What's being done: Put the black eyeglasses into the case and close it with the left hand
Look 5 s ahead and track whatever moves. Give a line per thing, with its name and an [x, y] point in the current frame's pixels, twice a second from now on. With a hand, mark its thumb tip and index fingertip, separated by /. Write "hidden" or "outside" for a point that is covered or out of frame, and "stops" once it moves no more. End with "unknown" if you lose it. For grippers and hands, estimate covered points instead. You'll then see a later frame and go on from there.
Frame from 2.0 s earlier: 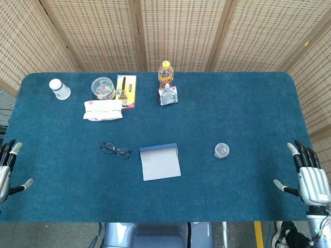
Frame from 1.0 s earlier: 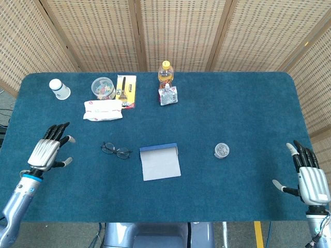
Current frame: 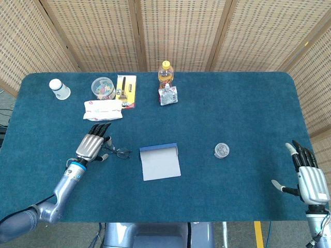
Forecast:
black eyeglasses: [116, 150] [116, 150] [116, 150] [115, 150] [112, 149] [120, 148] [147, 151] [163, 155] [164, 158] stops
left hand: [107, 155]/[110, 145] [110, 153]/[113, 147] [111, 152]/[113, 148] [111, 151]/[112, 148] [107, 149]/[108, 146] [115, 149]/[116, 145] [141, 151]/[142, 147] [157, 155]/[158, 151] [159, 159]/[160, 155] [160, 161]/[161, 153] [158, 161]/[163, 135]

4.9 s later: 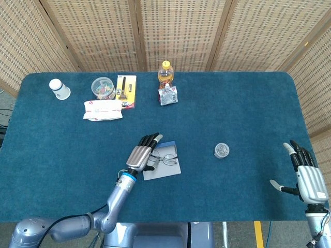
black eyeglasses: [162, 159] [162, 159] [163, 159] [162, 153] [159, 151] [159, 151] [159, 151] [159, 151] [147, 153] [115, 156] [105, 159]
blue folding glasses case: [160, 160] [160, 160] [160, 160] [160, 160] [159, 160] [159, 160] [159, 160] [159, 160] [147, 163] [113, 165] [103, 166]
left hand: [158, 161]/[162, 135] [159, 165]/[166, 135] [164, 162]/[172, 134] [160, 156]/[167, 125] [155, 152]/[160, 119] [159, 153]/[174, 132] [166, 152]/[179, 141] [169, 157]/[180, 148] [159, 161]/[167, 157] [126, 165]/[133, 162] [113, 164]/[126, 153]

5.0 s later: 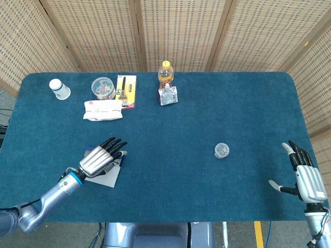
black eyeglasses: [105, 159] [105, 159] [105, 159] [105, 159] [106, 157] [107, 153] [108, 150] [108, 150] [100, 160] [89, 173] hidden
blue folding glasses case: [103, 166] [103, 166] [103, 166] [103, 166] [103, 164] [104, 159] [106, 154] [107, 152] [98, 161] [88, 173] [89, 171]
left hand: [113, 164]/[126, 153] [103, 179]/[114, 161] [98, 187]/[106, 165] [97, 186]/[103, 166] [96, 182]/[102, 166] [96, 176]/[101, 165] [97, 169]/[102, 161] [99, 163]/[102, 158] [89, 170]/[92, 167] [79, 179]/[82, 176] [85, 173]/[88, 168]

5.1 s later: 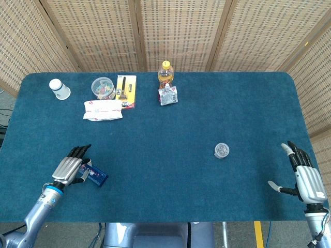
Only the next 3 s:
left hand: [87, 171]/[90, 165] [89, 169]/[95, 145] [86, 181]/[97, 150] [88, 179]/[100, 149] [87, 179]/[93, 162] [81, 176]/[86, 152] [72, 172]/[77, 137]

